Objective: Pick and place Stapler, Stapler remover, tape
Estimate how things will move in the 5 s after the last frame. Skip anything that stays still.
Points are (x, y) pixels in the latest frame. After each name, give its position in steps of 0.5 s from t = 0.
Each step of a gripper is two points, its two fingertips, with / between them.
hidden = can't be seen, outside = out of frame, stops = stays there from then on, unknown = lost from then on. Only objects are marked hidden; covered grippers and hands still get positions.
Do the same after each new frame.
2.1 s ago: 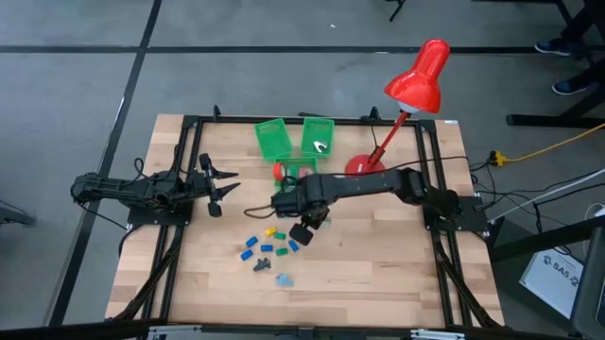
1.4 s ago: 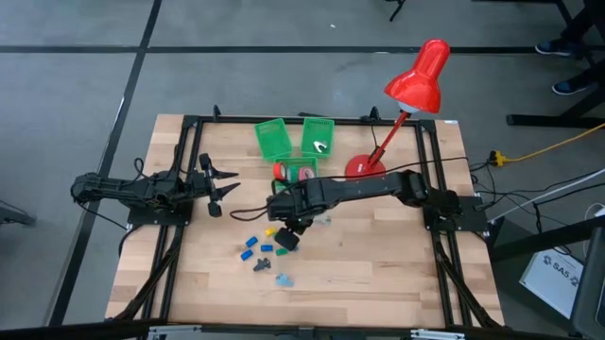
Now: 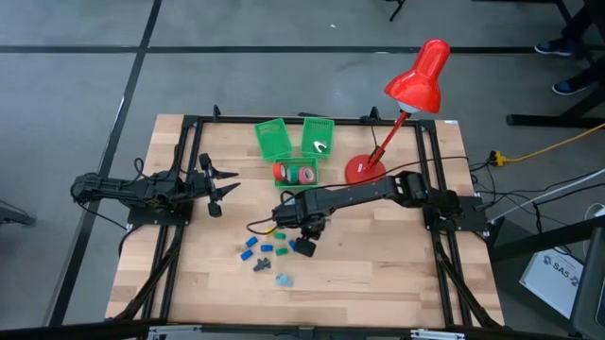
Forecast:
pale grey-green staple remover: (323, 220) (323, 220) (323, 220) (323, 220) (323, 220) (323, 220) (323, 220) (323, 220) (323, 219) (323, 208) hidden
robot's right gripper: (314, 234)/(314, 233) (303, 235)/(303, 234) (302, 230)/(302, 228) (302, 226)/(309, 216) (310, 229)/(320, 211) (314, 231)/(319, 211) (309, 229)/(318, 212) (315, 232)/(322, 215) (317, 226)/(320, 219) (318, 212)/(319, 209) (309, 179)/(312, 176)

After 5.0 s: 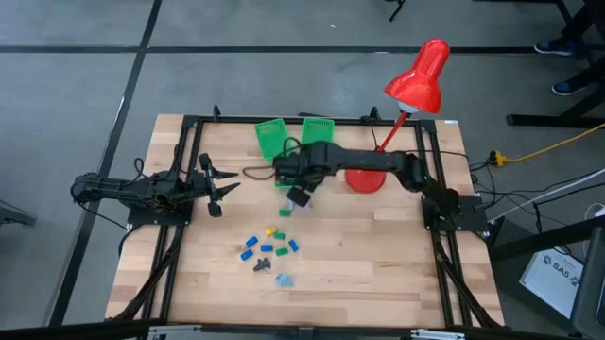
robot's right gripper: (309, 179)/(312, 176) (309, 141)/(313, 138) (310, 124)/(314, 123) (314, 126)/(318, 124) (310, 128)/(323, 122) (302, 157)/(317, 151) (291, 198)/(303, 187) (290, 223)/(297, 207) (290, 240)/(292, 223) (293, 234)/(295, 217) (302, 216)/(303, 199)

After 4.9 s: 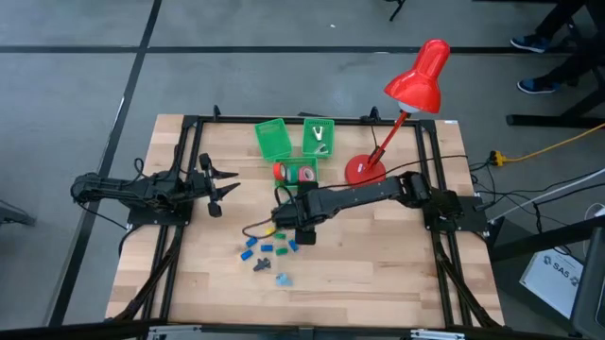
robot's right gripper: (302, 220)/(303, 203) (299, 209)/(302, 193) (301, 214)/(301, 198) (304, 208)/(305, 201) (313, 206)/(314, 202) (312, 201)/(312, 197) (316, 161)/(318, 156) (314, 137)/(317, 134) (311, 130)/(315, 125) (314, 126)/(323, 117) (313, 131)/(321, 123)

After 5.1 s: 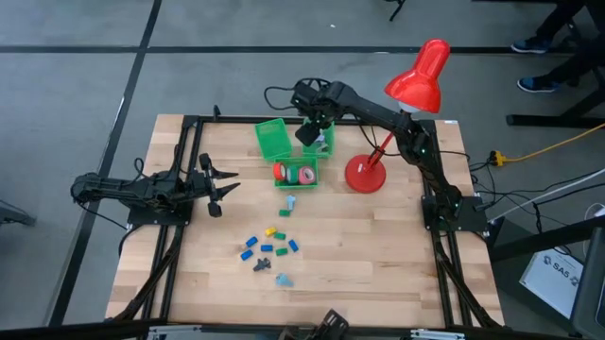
robot's right gripper: (313, 132)/(321, 124) (306, 150)/(314, 140) (298, 176)/(304, 165) (296, 204)/(299, 190) (296, 222)/(297, 208) (299, 239)/(295, 225) (295, 232)/(293, 219) (285, 214)/(293, 204) (280, 220)/(287, 210) (266, 221)/(274, 211) (272, 221)/(280, 211)

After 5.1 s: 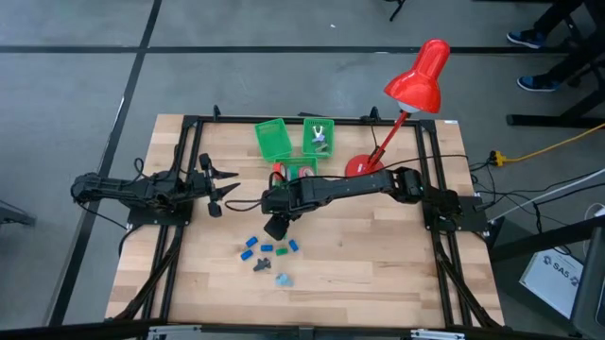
robot's right gripper: (277, 221)/(285, 211) (283, 212)/(291, 201) (286, 214)/(295, 203) (283, 213)/(292, 204) (277, 216)/(287, 209) (276, 213)/(289, 209) (284, 212)/(296, 208) (284, 205)/(297, 204) (287, 199)/(300, 198) (288, 201)/(300, 198) (291, 198)/(303, 195)

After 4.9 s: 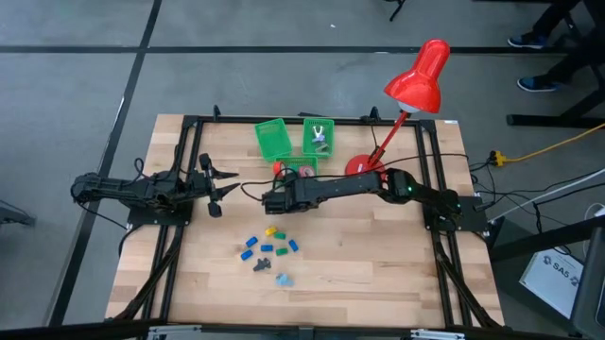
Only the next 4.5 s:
robot's right gripper: (290, 197)/(303, 194) (291, 197)/(303, 194) (293, 199)/(296, 198) (292, 188)/(296, 187) (309, 150)/(312, 149) (318, 131)/(324, 130) (314, 144)/(331, 142) (300, 177)/(320, 171) (292, 225)/(310, 212) (289, 248)/(301, 229)

